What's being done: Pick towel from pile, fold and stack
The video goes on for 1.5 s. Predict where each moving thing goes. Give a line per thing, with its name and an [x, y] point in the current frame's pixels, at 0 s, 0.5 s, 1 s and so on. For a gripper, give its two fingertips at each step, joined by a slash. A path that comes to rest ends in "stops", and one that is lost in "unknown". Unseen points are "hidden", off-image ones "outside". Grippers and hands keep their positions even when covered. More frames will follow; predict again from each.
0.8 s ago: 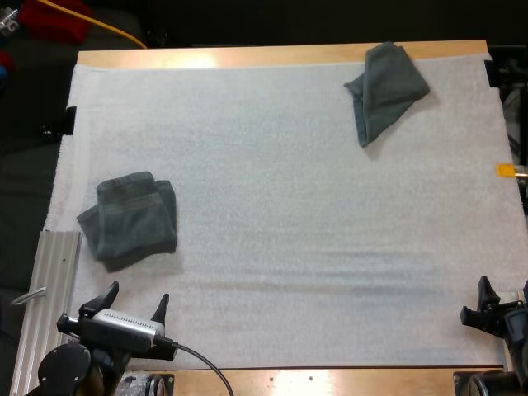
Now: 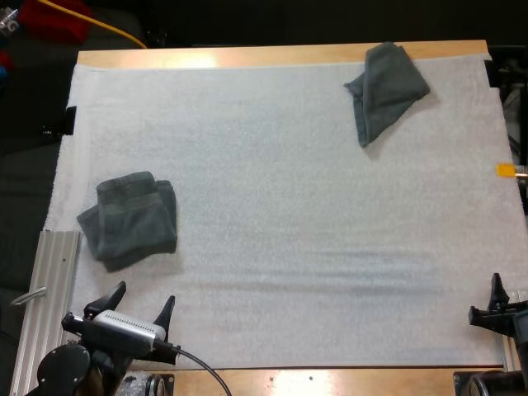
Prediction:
robot's left gripper: [127, 291]/[170, 301] [136, 277]/[178, 293] [177, 226]/[212, 250] [206, 215]/[239, 240]
robot's right gripper: [500, 282]/outside [469, 253]/[514, 239] [438, 199]/[471, 185] [398, 168]/[433, 159]

